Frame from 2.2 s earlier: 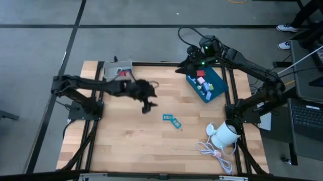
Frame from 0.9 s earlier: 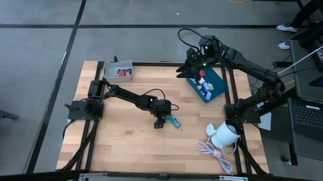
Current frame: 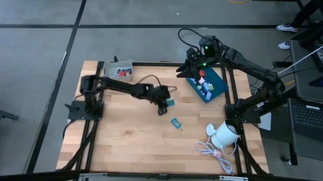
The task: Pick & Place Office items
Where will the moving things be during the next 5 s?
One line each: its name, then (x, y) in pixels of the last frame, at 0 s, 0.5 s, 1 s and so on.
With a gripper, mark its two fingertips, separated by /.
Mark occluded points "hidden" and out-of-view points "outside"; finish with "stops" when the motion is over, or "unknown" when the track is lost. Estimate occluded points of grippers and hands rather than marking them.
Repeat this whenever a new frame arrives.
teal rectangular eraser: (169, 103) (146, 73) (133, 53) (122, 64) (119, 63) (120, 63) (125, 68) stops
robot's left gripper: (167, 103)/(168, 107) (143, 74)/(146, 78) (130, 55)/(133, 58) (117, 68)/(120, 70) (117, 67)/(121, 68) (116, 64)/(120, 63) (117, 64)/(124, 64) (144, 81)/(147, 86) (167, 104)/(166, 112) (178, 113)/(173, 120) (177, 117)/(172, 124)
robot's right gripper: (177, 77)/(176, 72) (176, 75)/(175, 70) (175, 74)/(175, 69) (175, 73)/(175, 69) (175, 72)/(175, 68) (175, 72)/(175, 68) (175, 72)/(175, 68) (173, 69)/(173, 63) stops

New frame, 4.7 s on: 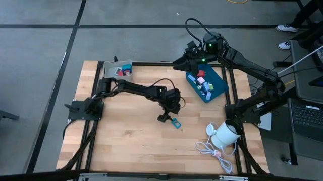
teal rectangular eraser: (176, 123) (176, 123) (177, 123) (176, 119) (174, 98) (159, 74) (131, 62) (119, 62) (120, 67) stops
robot's left gripper: (178, 114)/(173, 121) (177, 117)/(172, 124) (177, 119)/(173, 126) (175, 118)/(174, 122) (173, 101)/(173, 105) (157, 71)/(159, 74) (125, 64)/(129, 65) (116, 64)/(120, 65) (117, 65)/(123, 66) (133, 57)/(136, 58) (122, 46)/(125, 51)
robot's right gripper: (173, 68)/(173, 64) (173, 69)/(173, 64) (173, 69)/(173, 64) (173, 69)/(173, 64) (173, 69)/(172, 64) (173, 67)/(172, 62) (172, 66)/(172, 61) (172, 65)/(172, 60) (172, 65)/(172, 60) (172, 64)/(172, 59) (195, 59)/(193, 52)

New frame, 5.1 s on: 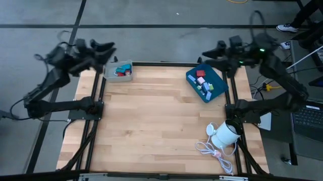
robot's left gripper: (115, 43)/(117, 47) (85, 44)/(82, 50) (109, 75)/(105, 82) (118, 84)/(115, 90) (125, 92)/(122, 98) (128, 93)/(127, 98) (128, 96)/(126, 101) stops
robot's right gripper: (203, 60)/(200, 53) (216, 67)/(210, 59) (214, 90)/(208, 80) (211, 97)/(207, 88) (202, 105)/(200, 98) (201, 108)/(199, 101) (205, 106)/(202, 98) (206, 106)/(203, 98) (207, 110)/(203, 102) stops

